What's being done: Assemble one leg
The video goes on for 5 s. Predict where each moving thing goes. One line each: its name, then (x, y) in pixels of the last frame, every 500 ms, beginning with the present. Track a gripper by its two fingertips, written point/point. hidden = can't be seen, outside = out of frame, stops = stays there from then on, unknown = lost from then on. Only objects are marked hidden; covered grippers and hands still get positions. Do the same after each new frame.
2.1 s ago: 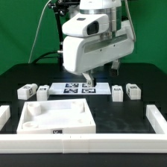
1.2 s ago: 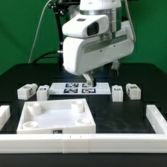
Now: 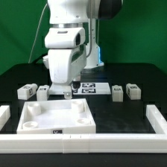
white square tabletop: (56, 118) (56, 118) (56, 118) (56, 118) (56, 118) (57, 118) (61, 118) (82, 119) (105, 120) (115, 121) (115, 121)
gripper: (69, 96)/(76, 88) (65, 102)/(66, 93) (63, 105)/(64, 96) (57, 112)/(56, 102) (58, 109)/(57, 103) (58, 107)/(58, 106) (62, 107)/(62, 106) (91, 107)/(91, 106) (113, 108)/(113, 107) (114, 108)/(113, 107) (114, 111)/(113, 105)

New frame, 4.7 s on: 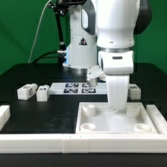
gripper: (114, 108)/(113, 107) (115, 114)/(112, 103) (115, 114)/(112, 102) (119, 93)/(120, 85) (116, 94)/(122, 85) (115, 92)/(133, 86) (125, 89)/(147, 86) (124, 88)/(145, 86) (124, 87)/(145, 86) (123, 87)/(144, 86) (126, 88)/(146, 87)

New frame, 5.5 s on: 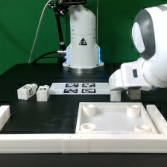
white table leg with tags: (134, 92) (134, 92) (133, 91) (133, 91) (131, 84) (132, 75) (134, 77) (134, 77) (134, 77) (134, 77) (141, 85)
gripper: (126, 91)/(146, 90) (123, 92)/(143, 91) (124, 92)/(140, 91) (128, 92)/(136, 91) (126, 84)/(135, 84) (124, 75)/(134, 75) (128, 80)/(137, 79) (129, 81)/(139, 80) (127, 81)/(138, 79) (127, 80)/(137, 79) (131, 88)/(142, 86)

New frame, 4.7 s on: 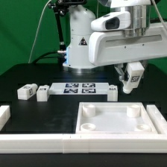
white table leg with tags: (133, 77) (145, 90) (141, 93) (142, 96) (145, 105) (147, 108) (146, 111) (144, 111) (142, 111) stops
gripper: (126, 80)/(137, 79) (137, 95)/(149, 92) (134, 97)/(146, 95) (135, 101)/(146, 99) (136, 109)/(148, 107) (139, 112)/(151, 110) (139, 116)/(150, 114) (132, 117)/(157, 113) (131, 117)/(157, 113) (128, 106)/(155, 102) (131, 106)/(157, 100)

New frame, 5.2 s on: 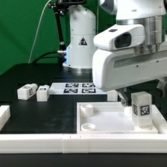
white square tabletop: (114, 121) (115, 120) (116, 120) (118, 119) (119, 119) stops
white table leg with tags: (142, 111) (144, 110) (147, 110) stops
gripper: (130, 105)/(156, 97) (135, 105)/(154, 99) (139, 103)/(151, 100) (140, 102)/(155, 102) (146, 100)/(158, 104) (140, 99)/(164, 105) (138, 104)/outside (137, 109)/(162, 101) (142, 107)/(157, 102) (142, 106)/(156, 104) (141, 104)/(155, 106)

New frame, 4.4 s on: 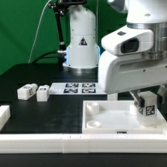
gripper: (143, 106)/(156, 103) (141, 105)/(155, 106) (141, 103)/(153, 107) (137, 102)/(160, 110) (135, 104)/outside (136, 106)/outside (136, 109)/(163, 102) (143, 107)/(156, 104) (141, 105)/(156, 106) (142, 103)/(155, 107) (139, 102)/(158, 109)

